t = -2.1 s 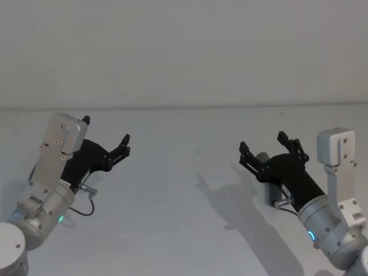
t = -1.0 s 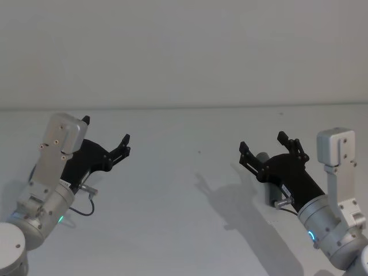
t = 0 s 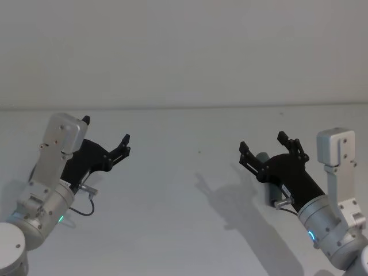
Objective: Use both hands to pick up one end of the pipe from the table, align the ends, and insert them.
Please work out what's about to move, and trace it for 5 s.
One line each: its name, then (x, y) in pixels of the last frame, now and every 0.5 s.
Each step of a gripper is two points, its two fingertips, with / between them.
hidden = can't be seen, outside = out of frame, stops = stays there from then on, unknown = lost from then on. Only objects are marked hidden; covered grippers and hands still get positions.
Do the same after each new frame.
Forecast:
robot's left gripper: (89, 118)/(127, 136) (89, 118)/(127, 136) (89, 118)/(127, 136) (89, 118)/(127, 136) (90, 109)/(127, 127) (87, 98)/(123, 117) (68, 103)/(105, 121) (50, 110)/(88, 126) (31, 124)/(71, 135) (21, 136)/(61, 145) (22, 141)/(60, 150)

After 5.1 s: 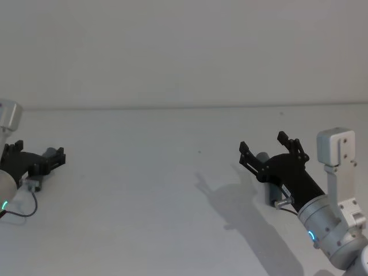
robot's left gripper: (22, 142)/(61, 150) (23, 148)/(60, 157) (20, 155)/(57, 164) (20, 161)/(57, 169) (21, 165)/(58, 171) (27, 166)/(55, 171) (30, 167)/(53, 171) (31, 168)/(51, 171) (33, 168)/(49, 171) stops

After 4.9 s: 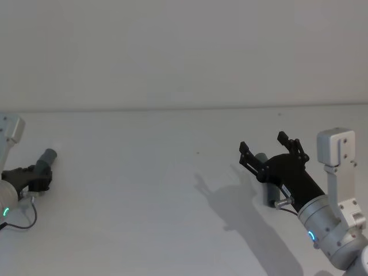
gray hose with white connector: (42, 168) (40, 161) (57, 146) (73, 130) (93, 135) (107, 143) (113, 142) (114, 139) (114, 138) (115, 138) (121, 141)
robot's left gripper: (35, 169)/(46, 171) (34, 161)/(45, 163) (48, 137)/(59, 139) (69, 125)/(78, 129) (90, 131)/(98, 137) (105, 141)/(113, 147) (111, 141)/(118, 148) (112, 136)/(119, 143) (112, 134)/(119, 142) (112, 134)/(119, 141) (118, 136)/(125, 144)
robot's right gripper: (242, 144)/(279, 133) (242, 144)/(279, 133) (242, 144)/(279, 133) (242, 144)/(279, 133) (242, 144)/(279, 133) (255, 146)/(292, 135) (275, 146)/(312, 136) (279, 145)/(315, 135) (275, 148)/(310, 138) (270, 162)/(303, 153) (268, 176)/(300, 168)

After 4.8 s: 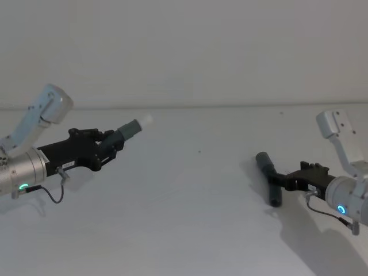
gray hose with white connector: (117, 138) (128, 144) (139, 154) (141, 160) stops
gray corrugated hose: (271, 178) (273, 178) (276, 179) (276, 179) (276, 179) (276, 179) (278, 178) (280, 176) (278, 167) (275, 157) (272, 155)
robot's left gripper: (114, 134)/(122, 142) (127, 140)/(132, 150) (137, 148)/(140, 159) (140, 153)/(142, 165) stops
robot's right gripper: (269, 172)/(301, 163) (269, 180)/(301, 172) (274, 188)/(306, 181) (274, 190)/(306, 182) (273, 190)/(305, 181) (273, 189)/(303, 180) (280, 187)/(296, 182) (284, 186)/(293, 184) (284, 182)/(292, 179) (282, 167)/(290, 163) (282, 165)/(288, 158)

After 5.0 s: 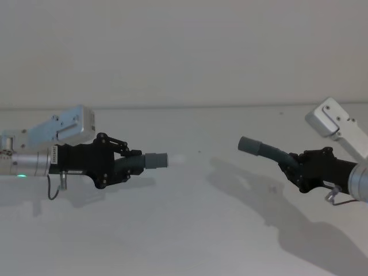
gray corrugated hose: (272, 155) (264, 162) (248, 159) (237, 158) (228, 159) (224, 162) (221, 163) stops
robot's right gripper: (282, 165)/(288, 158) (276, 170)/(281, 162) (262, 166)/(266, 157) (252, 164)/(256, 155) (242, 167)/(246, 157) (238, 168)/(242, 159) (235, 171)/(238, 162) stops

